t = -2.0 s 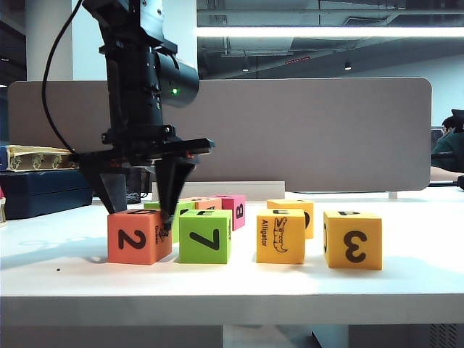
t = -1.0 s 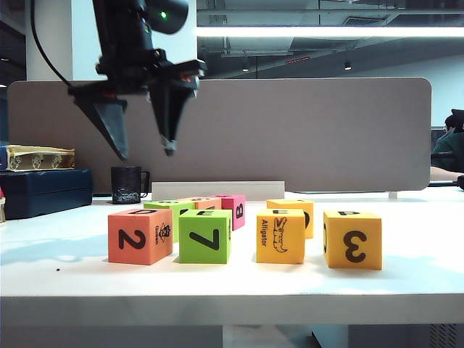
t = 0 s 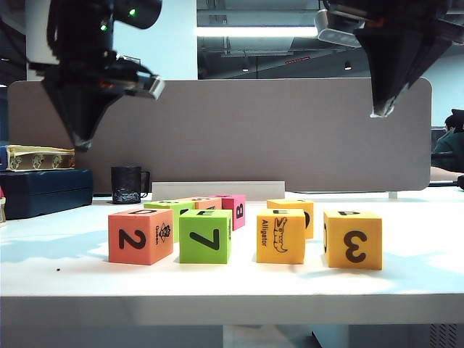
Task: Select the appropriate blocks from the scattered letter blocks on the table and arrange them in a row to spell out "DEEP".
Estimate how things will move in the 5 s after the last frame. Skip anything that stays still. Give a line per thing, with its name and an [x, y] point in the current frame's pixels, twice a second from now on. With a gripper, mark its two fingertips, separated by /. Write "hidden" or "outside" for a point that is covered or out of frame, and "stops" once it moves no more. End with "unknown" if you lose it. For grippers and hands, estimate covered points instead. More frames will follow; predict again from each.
orange-red D block with number 2: [141, 236] [141, 236] [141, 236] [141, 236] [142, 236] [157, 236] [170, 237] [181, 237] stops
green E block with number 7: [205, 236] [205, 236] [205, 236] [205, 236] [206, 236] [210, 236] [220, 236] [229, 236] stops
yellow P block with number 3: [352, 239] [352, 239] [352, 239] [349, 239] [341, 239] [331, 239] [328, 238] stops
robot's left gripper: [82, 152]/[82, 152] [65, 229]/[66, 229] [91, 228]/[92, 228] [107, 227]/[107, 227] [117, 225]/[117, 225] [129, 223]/[130, 223] [150, 219]/[151, 219] [159, 227]/[159, 226] [138, 234]/[139, 234] [129, 156]/[130, 155] [131, 125]/[132, 125]
robot's right gripper: [384, 118]/[384, 118] [407, 185]/[407, 185] [401, 216]/[401, 216] [384, 228]/[384, 228] [374, 226]/[374, 226] [363, 225]/[363, 225] [353, 224]/[353, 224] [354, 224]/[354, 224] [368, 226]/[368, 226] [344, 141]/[344, 141] [336, 95]/[336, 95]

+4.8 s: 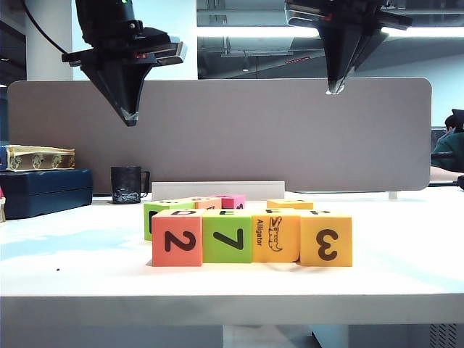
robot's left gripper: [133, 124]/[133, 124] [139, 122]/[140, 122] [163, 109]/[163, 109] [167, 106]/[167, 106] [167, 105]/[168, 105] [168, 105]/[168, 105] [173, 102]/[174, 101] stops
robot's right gripper: [335, 95]/[335, 95] [336, 95]/[336, 95] [337, 95]/[337, 95] [326, 91]/[326, 91] [383, 48]/[383, 48] outside outside outside outside outside outside

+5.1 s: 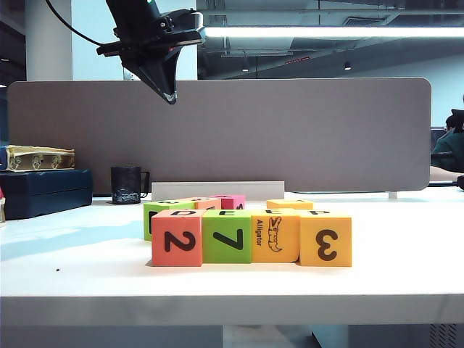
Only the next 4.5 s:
robot's left gripper: [173, 102]/[174, 102] [173, 102]/[174, 102] [173, 102]/[174, 102] [173, 102]/[173, 102] [151, 13]/[152, 13] [47, 27]/[48, 27] outside outside outside outside

